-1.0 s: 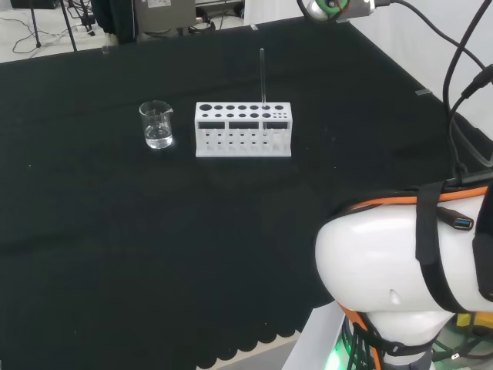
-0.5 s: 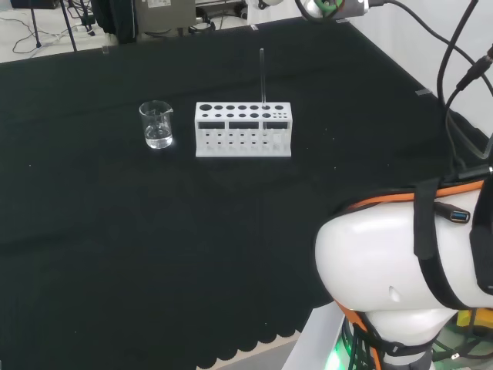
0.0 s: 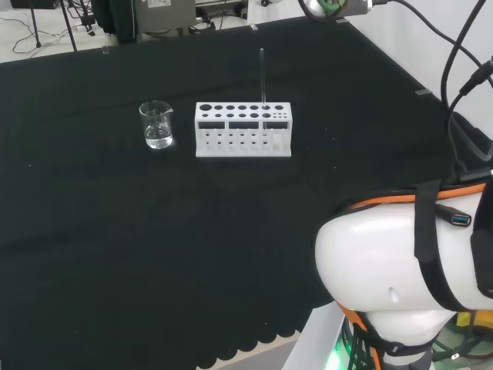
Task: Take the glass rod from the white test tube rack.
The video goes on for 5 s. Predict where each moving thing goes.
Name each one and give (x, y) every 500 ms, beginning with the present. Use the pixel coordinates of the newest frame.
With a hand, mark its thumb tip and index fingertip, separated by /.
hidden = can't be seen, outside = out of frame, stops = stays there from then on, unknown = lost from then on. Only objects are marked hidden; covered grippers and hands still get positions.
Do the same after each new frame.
five-fingered robot hand: (260, 2)/(251, 0) (263, 2)/(254, 0) outside outside outside outside outside (255, 35)/(246, 5) (253, 45)/(246, 17) (255, 52)/(252, 26) (257, 59)/(257, 35)

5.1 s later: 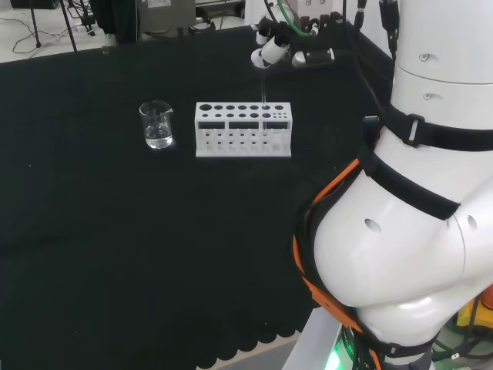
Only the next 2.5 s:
clear glass rod: (263, 96) (264, 96) (264, 95) (264, 89) (261, 64) (257, 47)
five-fingered robot hand: (257, 60)/(258, 37) (259, 60)/(258, 41) (260, 60)/(258, 44) (261, 54)/(258, 42) (259, 28)/(257, 17) (258, 11)/(257, 2)

